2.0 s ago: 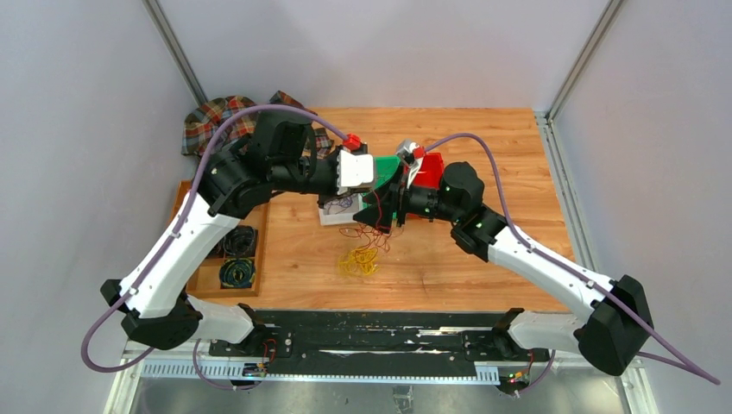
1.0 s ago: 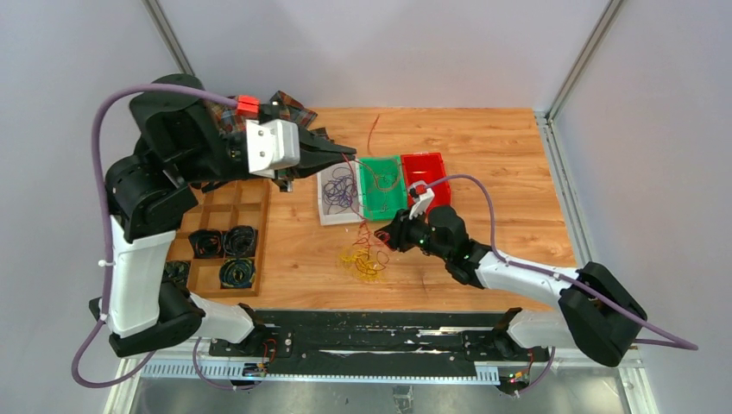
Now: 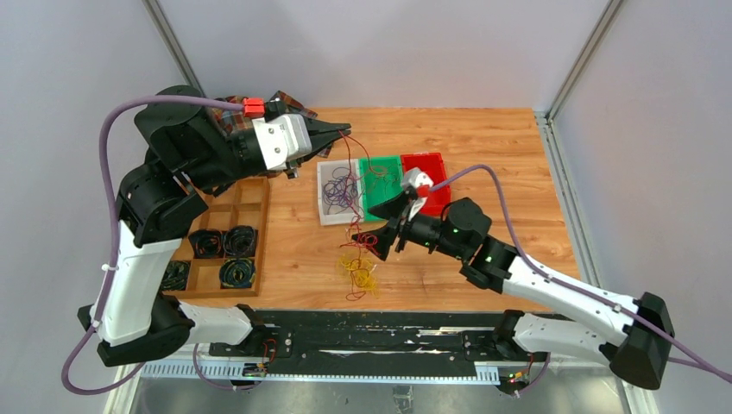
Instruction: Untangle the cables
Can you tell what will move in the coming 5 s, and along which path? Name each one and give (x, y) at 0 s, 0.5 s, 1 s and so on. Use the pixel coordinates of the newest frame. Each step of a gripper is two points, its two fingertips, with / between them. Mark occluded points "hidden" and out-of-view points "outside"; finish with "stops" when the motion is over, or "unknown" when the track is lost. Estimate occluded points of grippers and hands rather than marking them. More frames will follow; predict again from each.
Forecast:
long red cable: (359, 210) (358, 213) (348, 190) (358, 170) (341, 208) (351, 214) (353, 213) (338, 182) (320, 146) (303, 111) (285, 111)
yellow cable bundle: (359, 272) (359, 273) (359, 272) (368, 268) (373, 265) (373, 265) (373, 265) (376, 266) (381, 267) (385, 267) (392, 264)
short red cable: (358, 278) (358, 277) (358, 280) (384, 264) (379, 252) (391, 258) (392, 258) (392, 259) (392, 260) (391, 261) (399, 257)
robot's left gripper: (351, 128)/(351, 128) (348, 126)/(348, 126) (333, 110)/(333, 110) (325, 78)/(325, 78) (324, 113)/(325, 113) (343, 134)/(344, 134) (344, 135)/(344, 136) (335, 104)/(335, 104) (310, 40)/(310, 41) outside outside
robot's right gripper: (353, 234)/(367, 210) (342, 245)/(348, 230) (366, 239)/(367, 238) (395, 233)/(396, 232) (369, 211)/(392, 192) (341, 196)/(354, 170) (326, 193)/(329, 186) (345, 220)/(346, 217) (356, 226)/(357, 225) (379, 242)/(381, 240) (400, 243)/(403, 242)

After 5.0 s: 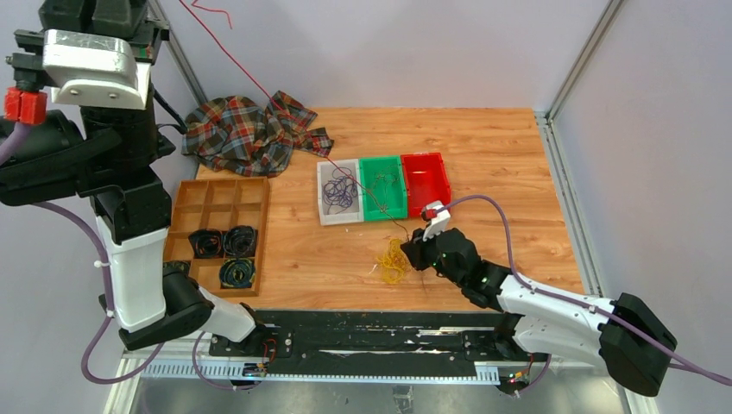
long red cable: (284, 112) (269, 121) (254, 128) (273, 137) (292, 145) (300, 155) (300, 157) (302, 156) (309, 152) (354, 169) (371, 220)
short red cable: (400, 256) (404, 256) (404, 256) (392, 264) (380, 273) (370, 273) (368, 273) (370, 274) (367, 271) (381, 254) (387, 250)
robot's left gripper: outside outside outside outside outside outside outside outside outside (262, 62)/(262, 62) (321, 182)/(324, 191)
robot's right gripper: (402, 244)/(405, 243) (408, 250)/(419, 246) (413, 254)/(434, 249) (385, 245)/(403, 225) (352, 264)/(364, 242) (331, 254)/(342, 237) (331, 252)/(344, 233) (347, 256)/(362, 231) (325, 250)/(330, 239) (369, 211)/(370, 211) (385, 211)/(385, 210)

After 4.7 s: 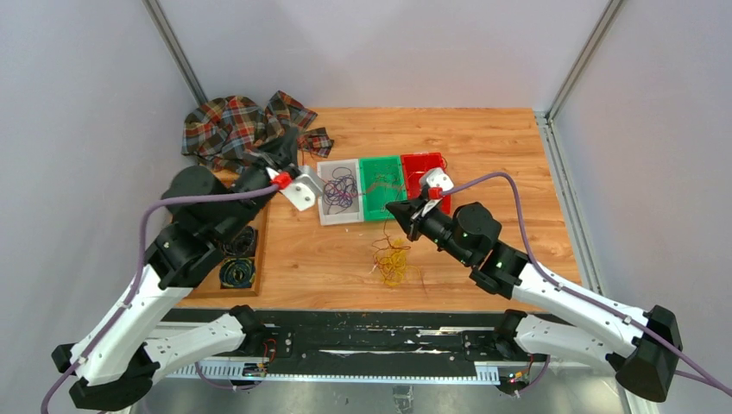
long red cable: (372, 189) (369, 251) (367, 267) (365, 284) (362, 284) (358, 272) (354, 260) (350, 247) (347, 208) (346, 164) (356, 133)
short red cable: (388, 247) (387, 253) (386, 253) (386, 254) (384, 256) (381, 261) (379, 265) (375, 265) (373, 261) (372, 255) (373, 248)
robot's left gripper: (299, 129)/(299, 129) (335, 210)/(337, 238) (357, 213)/(365, 251) (363, 215)/(373, 248) (366, 223)/(370, 230) (350, 205)/(351, 206) (351, 183)/(351, 183) (360, 153)/(360, 153) (351, 111)/(351, 111) (333, 72)/(333, 72) outside
robot's right gripper: (387, 204)/(388, 203) (373, 213)/(374, 213) (360, 209)/(361, 208) (364, 200)/(365, 200) (371, 194)/(372, 194) (377, 204)/(378, 203) (371, 227)/(372, 226) (349, 222)/(350, 221) (338, 232)/(339, 230) (343, 249)/(344, 248) (365, 267)/(368, 265)

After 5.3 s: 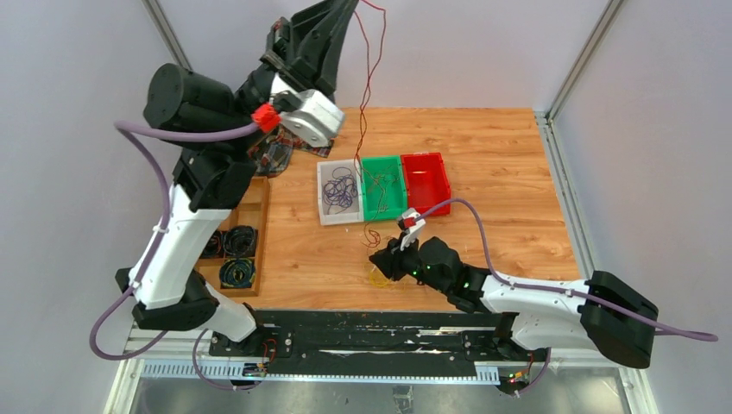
long red cable: (368, 119) (382, 156) (373, 141) (351, 123) (335, 124) (354, 126) (371, 130) (386, 139) (390, 145) (378, 146) (380, 147)
short red cable: (374, 244) (381, 246) (379, 251) (384, 259) (389, 263) (391, 260) stops
robot's right gripper: (370, 256)/(374, 253) (394, 269)/(401, 266) (370, 235)/(391, 220) (360, 239)/(374, 228) (376, 265)/(389, 257) (375, 248)/(397, 236) (382, 213)/(407, 205) (401, 200)/(426, 198) (408, 210)/(432, 209) (411, 212)/(435, 211) (414, 214)/(438, 214)

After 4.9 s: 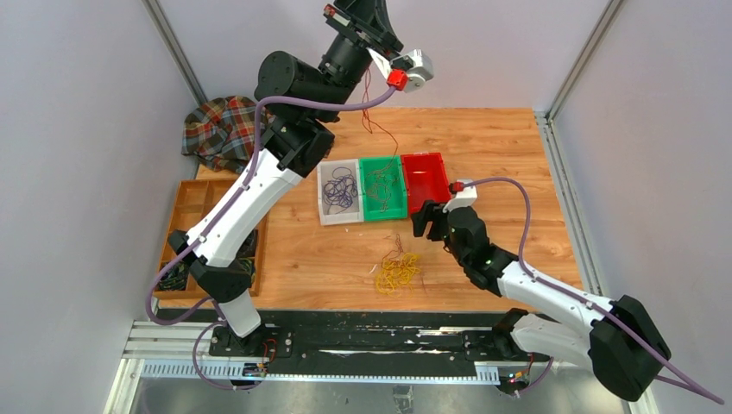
long red cable: (380, 146) (379, 152) (383, 167) (383, 176) (382, 186) stops
robot's left gripper: outside outside (394, 46)/(394, 46) (364, 110)/(364, 110) (388, 137)/(388, 137) (397, 157)/(397, 157) (392, 163)/(392, 163) (387, 176)/(387, 176) (384, 182)/(385, 187) (376, 151)/(384, 178) (342, 157)/(358, 189)
robot's right gripper: (413, 213)/(438, 212) (418, 215)/(442, 215) (421, 215)/(445, 215) (421, 215)/(446, 215) (423, 216)/(447, 216) (428, 216)/(452, 218) (433, 215)/(457, 218) (434, 219)/(458, 222) (435, 219)/(460, 222) (426, 220)/(453, 220) (391, 246)/(413, 238)

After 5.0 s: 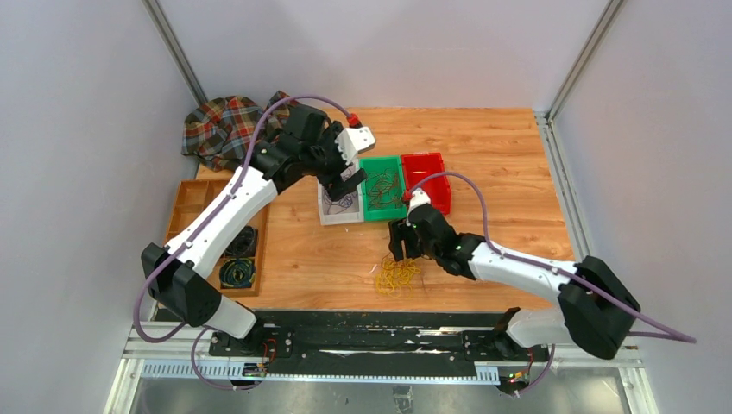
yellow cable bundle: (396, 273) (389, 257) (383, 242) (384, 246) (385, 243) (379, 242) (373, 257) (375, 258) (378, 261) (382, 268) (386, 274)
short red cable: (393, 257) (390, 244) (387, 231) (387, 234) (388, 233) (387, 234) (383, 242) (384, 239) stops
robot's left gripper: (340, 157)/(356, 189) (329, 162)/(346, 193) (348, 192)/(359, 223) (379, 212)/(384, 228) (386, 210)/(386, 210) (378, 207)/(378, 207) (375, 221)/(375, 221) (380, 215)/(380, 215) (386, 218)/(386, 218) (389, 202)/(389, 202) (383, 162)/(383, 162)
robot's right gripper: (391, 246)/(411, 238) (399, 229)/(400, 229) (395, 205)/(396, 204) (395, 202)/(396, 201) (395, 203)/(397, 202) (411, 215)/(431, 207) (393, 223)/(414, 209) (365, 241)/(377, 218) (360, 230)/(367, 219) (378, 245)/(384, 240) (399, 234)/(417, 226)

